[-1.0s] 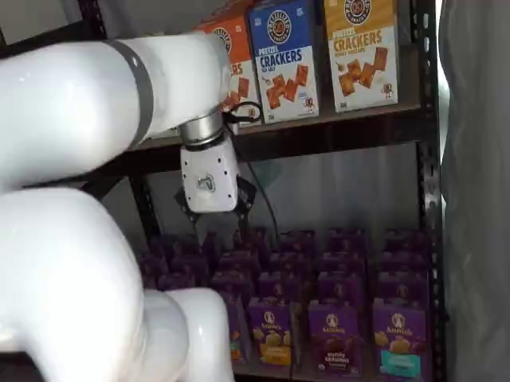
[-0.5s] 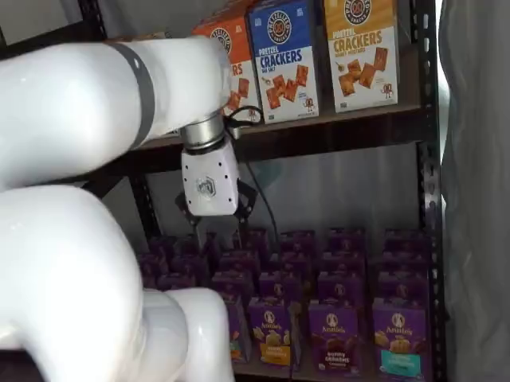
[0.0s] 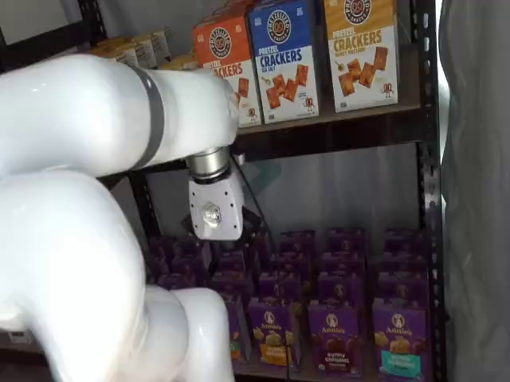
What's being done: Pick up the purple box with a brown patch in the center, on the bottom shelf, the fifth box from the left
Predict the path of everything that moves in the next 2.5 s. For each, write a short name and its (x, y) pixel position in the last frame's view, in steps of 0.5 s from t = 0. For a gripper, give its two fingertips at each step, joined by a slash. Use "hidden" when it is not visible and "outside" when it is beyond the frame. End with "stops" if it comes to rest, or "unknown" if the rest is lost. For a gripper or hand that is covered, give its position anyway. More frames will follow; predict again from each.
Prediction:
gripper: (210, 261)/(248, 262) (222, 285)/(259, 286) (238, 308)/(272, 309) (257, 316)/(290, 317) (270, 314)/(301, 315) (279, 307)/(309, 307)

